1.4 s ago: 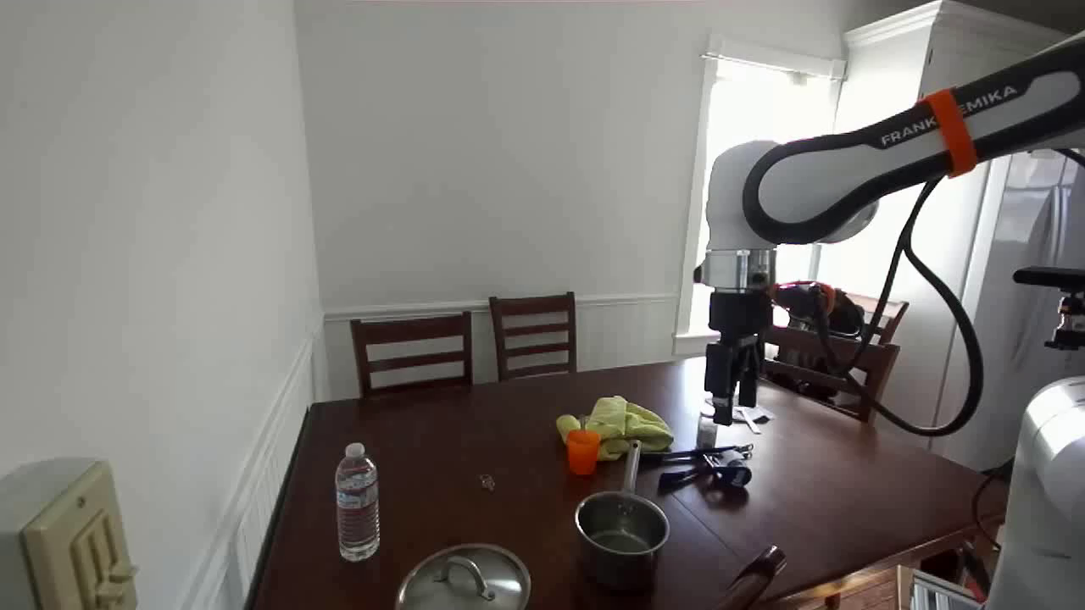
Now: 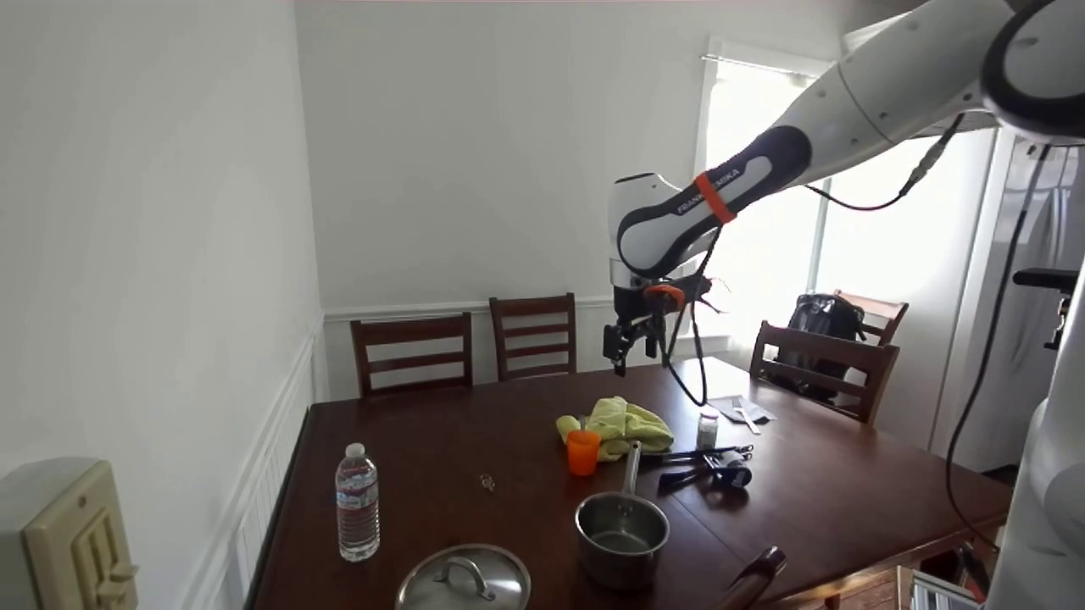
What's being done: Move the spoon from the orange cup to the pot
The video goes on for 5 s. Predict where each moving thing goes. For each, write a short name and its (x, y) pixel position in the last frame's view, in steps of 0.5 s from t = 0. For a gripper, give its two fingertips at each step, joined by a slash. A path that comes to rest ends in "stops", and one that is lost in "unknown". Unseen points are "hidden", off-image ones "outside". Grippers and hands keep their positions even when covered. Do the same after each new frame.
gripper: (650, 355)/(621, 373) (643, 355)/(614, 371) (652, 356)/(632, 363) (647, 368)/(629, 374) (643, 380)/(623, 382) (622, 393)/(606, 391) (611, 401)/(599, 399) (610, 414)/(611, 411) (606, 414)/(608, 413) (593, 419)/(597, 421) (585, 424)/(588, 426)

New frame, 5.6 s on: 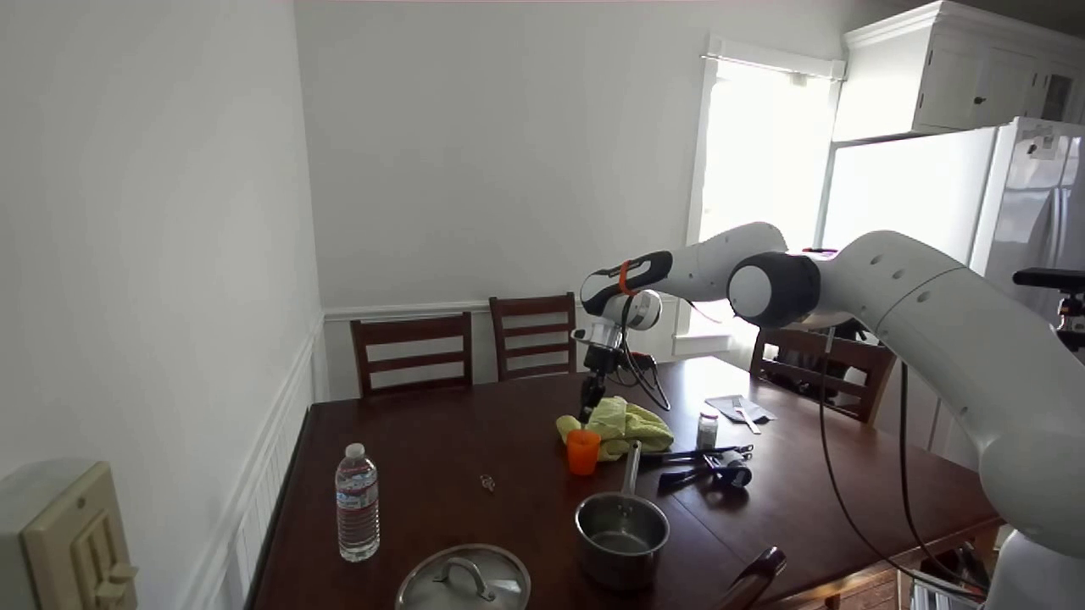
metal spoon: (583, 444) (597, 425) (610, 406) (639, 440) (650, 487) (645, 492) (604, 479) (605, 501) (629, 511) (631, 518) (626, 524)
gripper: (585, 423)/(585, 423) (581, 396)/(581, 397) (596, 363)/(596, 363) (629, 406)/(630, 405) (649, 481)/(651, 480) (627, 454)/(628, 453) (595, 443)/(596, 443) (596, 469)/(597, 469) (617, 481)/(618, 481) (618, 491)/(619, 491) (613, 494)/(621, 491)

